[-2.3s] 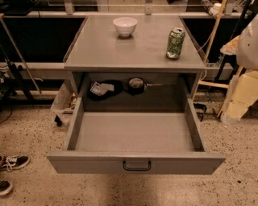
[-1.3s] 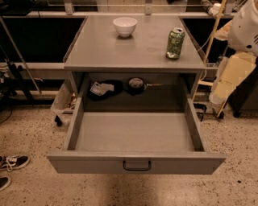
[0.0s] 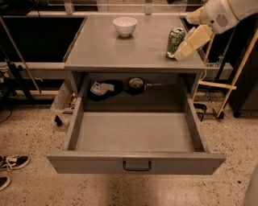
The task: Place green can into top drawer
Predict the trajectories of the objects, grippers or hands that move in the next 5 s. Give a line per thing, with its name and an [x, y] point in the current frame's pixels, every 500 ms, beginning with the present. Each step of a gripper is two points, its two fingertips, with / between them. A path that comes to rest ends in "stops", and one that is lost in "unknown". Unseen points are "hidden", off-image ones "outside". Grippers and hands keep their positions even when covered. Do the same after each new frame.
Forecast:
robot gripper with yellow fingers: [177, 57]/[187, 18] [177, 50]/[188, 9] [180, 45]/[197, 6] [186, 35]/[201, 3] [187, 32]/[203, 2] [175, 41]/[188, 21] [166, 45]/[178, 30] [158, 47]/[172, 32] [158, 48]/[170, 35] [163, 48]/[171, 37] [167, 47]/[171, 39]

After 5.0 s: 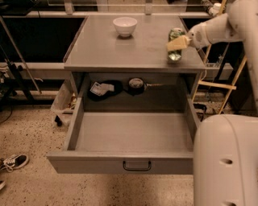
green can: [176, 45] [195, 41] [215, 38] [224, 43] [214, 75] [210, 78] [201, 91] [179, 109] [171, 116] [169, 115] [162, 117]
robot gripper with yellow fingers: [167, 47]/[171, 39] [184, 44]/[189, 37] [202, 41]/[207, 34] [209, 47]/[214, 39] [202, 80]/[207, 68] [198, 84]/[203, 71] [190, 96]/[195, 85] [170, 113]/[174, 104] [163, 119]/[167, 110] [161, 120]/[165, 109] [155, 123]/[158, 110]

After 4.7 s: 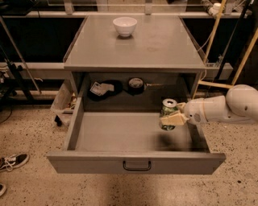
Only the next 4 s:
green can: [168, 115] [161, 117] [153, 122] [146, 126] [147, 127] [148, 128] stops
robot gripper with yellow fingers: [160, 121]/[164, 108] [153, 124]/[157, 111] [146, 129]/[148, 115] [139, 135]/[143, 117] [140, 139]/[147, 114] [140, 143]/[150, 111] [141, 145]/[152, 109] [138, 140]/[162, 97] [135, 135]/[172, 84]

